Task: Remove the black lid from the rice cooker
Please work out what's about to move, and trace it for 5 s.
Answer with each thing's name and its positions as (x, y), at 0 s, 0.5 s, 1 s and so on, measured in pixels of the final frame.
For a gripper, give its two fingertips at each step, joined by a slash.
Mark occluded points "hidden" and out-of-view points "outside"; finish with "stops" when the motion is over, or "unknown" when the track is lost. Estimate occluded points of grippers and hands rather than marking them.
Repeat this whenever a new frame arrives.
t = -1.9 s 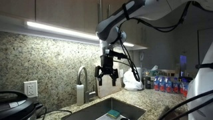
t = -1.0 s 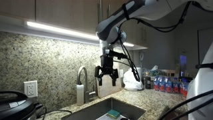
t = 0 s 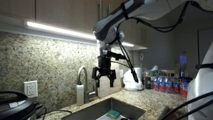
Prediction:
gripper: (112, 87)/(99, 88) (97, 97)/(81, 103) (77, 90)/(59, 102) (72, 88)/(55, 100) (65, 68)/(50, 82) (40, 74)/(28, 93) (3, 70)/outside (2, 74)/outside outside outside (11, 74)/(8, 93)

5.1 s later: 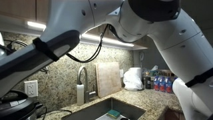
gripper: (11, 75)/(8, 93) (7, 87)/(6, 96) (6, 92)/(6, 94) (5, 93)/(5, 94) (4, 93)/(3, 94) (4, 93)/(4, 95) outside outside outside outside outside

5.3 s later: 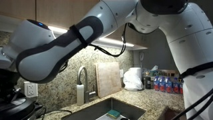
black rice cooker lid: (7, 107) (7, 107) (6, 106) (6, 105) (5, 105) (5, 104) (4, 103) (4, 102) (2, 99) (2, 97) (3, 99)

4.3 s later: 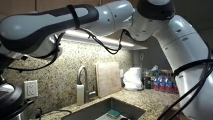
black rice cooker lid: (1, 97) (3, 99) (4, 101) (4, 102) (3, 102) (3, 102) (2, 100) (2, 98) (2, 96) (5, 93) (3, 99)

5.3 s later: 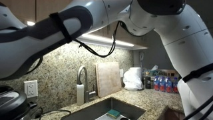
black rice cooker lid: (3, 102) (2, 99) (0, 88) (0, 87) (0, 88) (3, 90) (18, 82) (33, 73) (51, 67) (73, 63) (82, 65)
gripper: outside outside outside outside outside outside outside (34, 61)/(35, 62) (58, 59)/(59, 59) (83, 54)/(83, 55) (82, 57)/(83, 57)

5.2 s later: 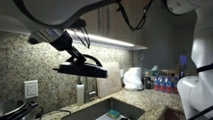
black rice cooker lid: (82, 68) (105, 60) (127, 53) (135, 55) (138, 62) (143, 65) (147, 67) (148, 70) (148, 73) (150, 75) (151, 77)
gripper: (82, 60)/(83, 61) (103, 54)/(104, 54) (127, 48)/(128, 48) (133, 49)/(133, 49) (137, 58)/(137, 58) (147, 60)/(147, 60) (147, 62)/(147, 62) (147, 62)/(147, 62) (147, 68)/(148, 68) (150, 69)/(151, 69) (150, 72)/(150, 72)

